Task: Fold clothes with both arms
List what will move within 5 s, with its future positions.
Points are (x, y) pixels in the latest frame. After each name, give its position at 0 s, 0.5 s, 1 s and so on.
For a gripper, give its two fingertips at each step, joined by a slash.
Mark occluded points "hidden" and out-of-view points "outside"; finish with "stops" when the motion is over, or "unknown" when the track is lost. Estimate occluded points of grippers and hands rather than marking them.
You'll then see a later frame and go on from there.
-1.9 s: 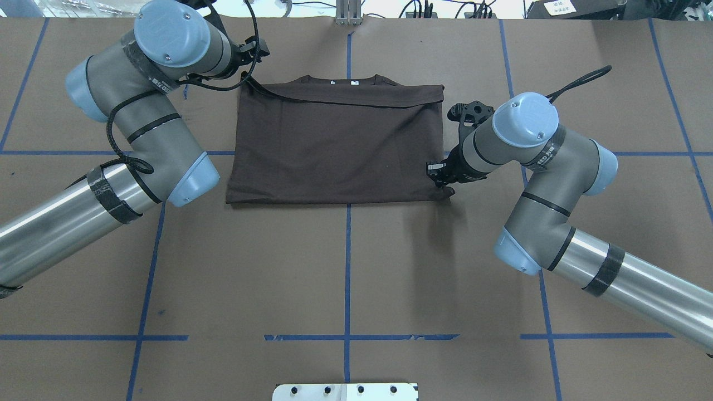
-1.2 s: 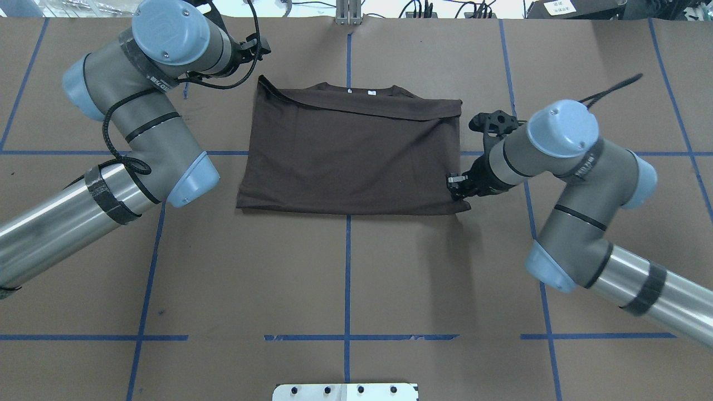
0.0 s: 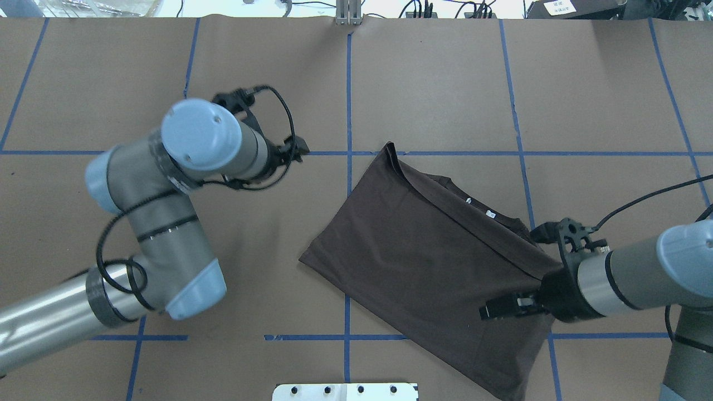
dark brown T-shirt: (443, 270) (443, 270) (443, 270) (443, 270) (443, 270) (432, 260) (394, 228) (356, 197) (339, 182) stops
robot's left gripper: (259, 174)/(297, 155) (295, 262)/(326, 241) (300, 269)/(325, 251) (302, 267)/(322, 253) (308, 263)/(317, 256) (308, 245)/(309, 244) (271, 164)/(272, 164) (277, 95)/(277, 94) (279, 79)/(285, 77) (266, 81)/(298, 72) (235, 104)/(275, 95)
robot's right gripper: (483, 324)/(515, 320) (482, 253)/(520, 254) (485, 244)/(522, 246) (487, 241)/(524, 243) (489, 241)/(526, 243) (490, 240)/(527, 243) (490, 239)/(527, 242) (489, 238)/(526, 241) (486, 236)/(523, 239) (480, 226)/(518, 231) (427, 222)/(471, 223)

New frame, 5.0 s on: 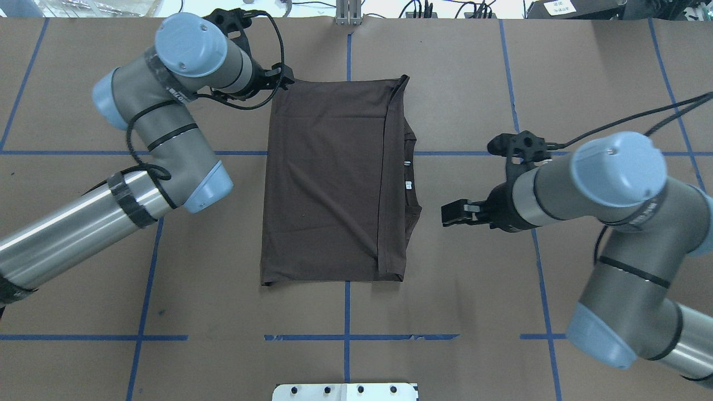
robot's left gripper: (238, 101)/(278, 93) (212, 131)/(255, 124) (208, 135)/(251, 128) (210, 136)/(252, 129) (212, 139)/(254, 132) (220, 146)/(262, 139) stops
robot's right gripper: (433, 222)/(477, 223) (377, 236)/(421, 232) (367, 256)/(409, 252) (378, 262)/(419, 256) (394, 257)/(436, 251) (412, 256)/(454, 249) (424, 242)/(468, 233) (382, 217)/(423, 209) (377, 222)/(418, 214) (379, 231)/(419, 223) (382, 237)/(422, 230)

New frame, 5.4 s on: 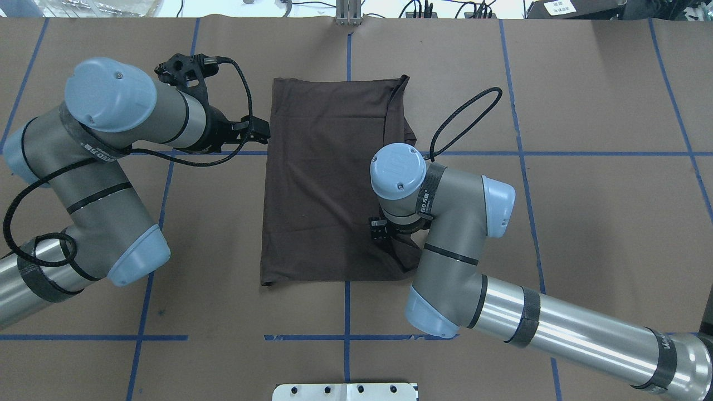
robot's left gripper: (223, 147)/(265, 139) (225, 145)/(267, 137) (226, 145)/(269, 136) (236, 167)/(277, 154) (254, 239)/(290, 218) (255, 270)/(290, 247) (257, 274)/(290, 253) (259, 275)/(288, 255) (271, 268)/(278, 263) stops
robot's right gripper: (389, 237)/(429, 230) (406, 231)/(446, 224) (450, 227)/(492, 221) (433, 205)/(477, 199) (414, 197)/(460, 194) (410, 197)/(456, 195) (410, 197)/(456, 195) (410, 197)/(456, 195) (411, 197)/(457, 195) (407, 199)/(454, 201) (383, 236)/(424, 256)

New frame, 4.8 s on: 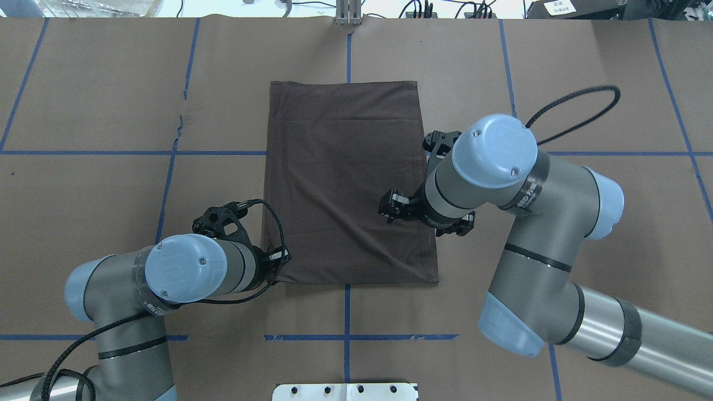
dark brown T-shirt: (349, 185) (349, 185) (349, 185) (349, 185) (349, 185) (349, 185) (349, 186) (349, 187) (345, 198) (340, 217) (336, 211)
robot's left gripper: (273, 267)/(274, 267) (273, 267)/(274, 266) (274, 267)/(275, 266) (273, 266)/(274, 266) (273, 266)/(273, 266) (273, 266)/(273, 265) (273, 265)/(273, 265) (273, 265)/(273, 265) (272, 266)/(273, 266) (271, 303)/(272, 303) (271, 299)/(272, 298)
robot's right gripper: (391, 220)/(435, 232) (377, 260)/(413, 286) (377, 266)/(411, 294) (368, 259)/(400, 288) (372, 259)/(402, 288) (375, 261)/(405, 289) (376, 264)/(395, 283) (382, 270)/(382, 270) (382, 270)/(382, 271) (388, 295)/(389, 296) (384, 280)/(385, 281)

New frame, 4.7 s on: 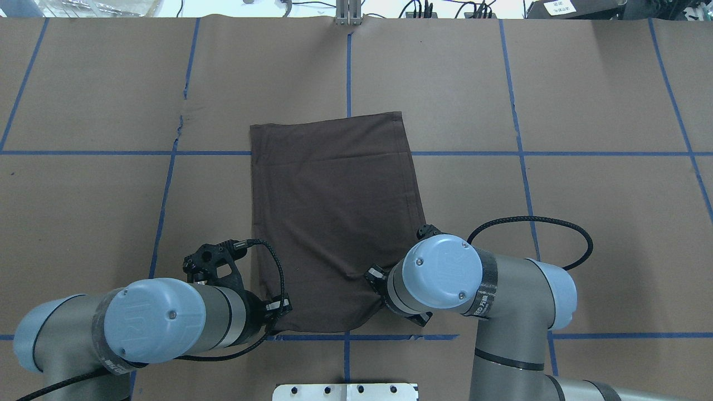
dark brown T-shirt: (338, 224) (336, 204) (334, 186) (332, 181) (332, 173) stops
robot's left gripper: (273, 313)/(273, 313) (265, 269)/(266, 269) (260, 200)/(261, 199) (259, 168)/(259, 168) (251, 110)/(265, 103) (216, 80)/(253, 67) (191, 92)/(229, 78) (181, 89)/(220, 77) stops
robot's right gripper: (387, 299)/(388, 300) (382, 256)/(383, 256) (364, 187)/(365, 187) (360, 151)/(360, 151) (361, 111)/(367, 116) (359, 83)/(388, 99) (341, 113)/(381, 123) (332, 153)/(371, 155) (344, 157)/(382, 153) (361, 148)/(398, 142) (372, 142)/(408, 135)

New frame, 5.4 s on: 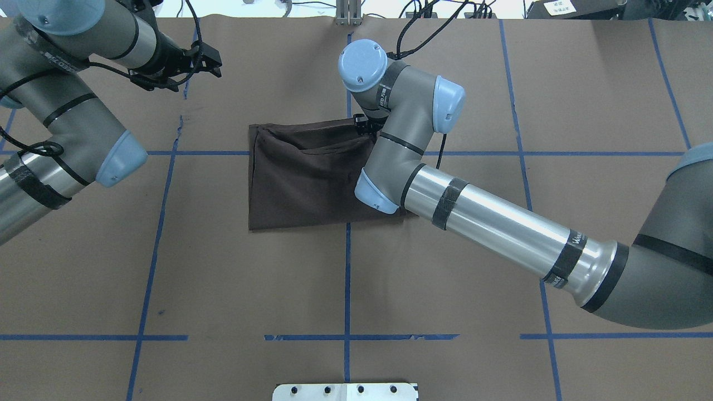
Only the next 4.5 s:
robot's left gripper: (179, 86)/(219, 73) (179, 86)/(218, 74) (155, 75)/(195, 65) (3, 53)/(48, 63) outside outside outside outside stops
robot's right gripper: (377, 135)/(413, 127) (391, 119)/(427, 109) (426, 91)/(465, 82) (581, 72)/(621, 63) outside outside outside outside outside outside

